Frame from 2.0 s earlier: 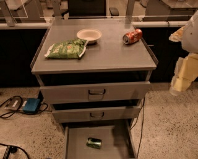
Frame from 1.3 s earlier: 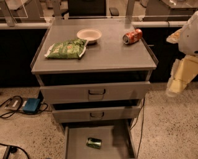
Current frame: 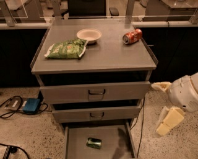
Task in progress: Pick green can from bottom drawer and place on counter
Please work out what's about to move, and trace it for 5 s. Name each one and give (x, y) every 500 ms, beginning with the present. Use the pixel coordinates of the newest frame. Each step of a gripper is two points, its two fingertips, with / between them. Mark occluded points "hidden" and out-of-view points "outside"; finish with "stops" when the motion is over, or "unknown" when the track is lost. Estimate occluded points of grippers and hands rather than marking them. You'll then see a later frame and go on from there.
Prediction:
robot gripper: (157, 135)/(152, 86) (147, 142)/(143, 94) (142, 145)/(138, 97) (126, 147)/(128, 105) (119, 147)/(125, 108) (117, 147)/(125, 110) (113, 147)/(123, 112) (110, 147)/(120, 118) (105, 149)/(117, 124) (104, 149)/(116, 124) (102, 150)/(114, 127)

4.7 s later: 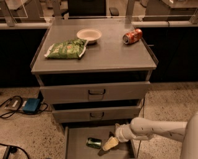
green can: (94, 143) (94, 143) (94, 143) (94, 143) (94, 143) (94, 143) (93, 143) (92, 144) (92, 144) (96, 142) (100, 140)
robot gripper: (104, 149)/(116, 125) (101, 151)/(112, 128) (100, 153)/(110, 130) (95, 155)/(105, 134) (92, 155)/(102, 135) (91, 154)/(100, 136) (91, 150)/(98, 137) (92, 148)/(97, 139) (92, 148)/(97, 139) (96, 147)/(101, 137) (100, 145)/(105, 135)

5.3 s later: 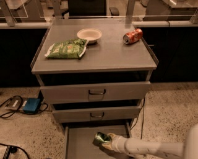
green can: (103, 139) (110, 143) (114, 150) (116, 150) (120, 136) (123, 126) (126, 125) (124, 114) (124, 101) (125, 89) (126, 83)
robot gripper: (102, 145)/(108, 134) (109, 151)/(116, 137) (112, 157)/(120, 144) (114, 155)/(122, 143) (118, 143)/(126, 129) (122, 135)/(129, 118) (125, 134)/(131, 117) (124, 123)/(128, 107) (124, 109)/(128, 93) (125, 97)/(128, 82) (127, 91)/(129, 75)

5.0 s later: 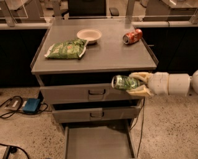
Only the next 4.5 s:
green can: (126, 83) (128, 71) (127, 57) (117, 45) (114, 42) (114, 45) (116, 50) stops
robot gripper: (127, 91)/(129, 75) (129, 79)/(131, 62) (127, 66)/(129, 48) (118, 53)/(121, 36) (115, 49)/(117, 32) (115, 52)/(117, 36) (117, 56)/(119, 42) stops

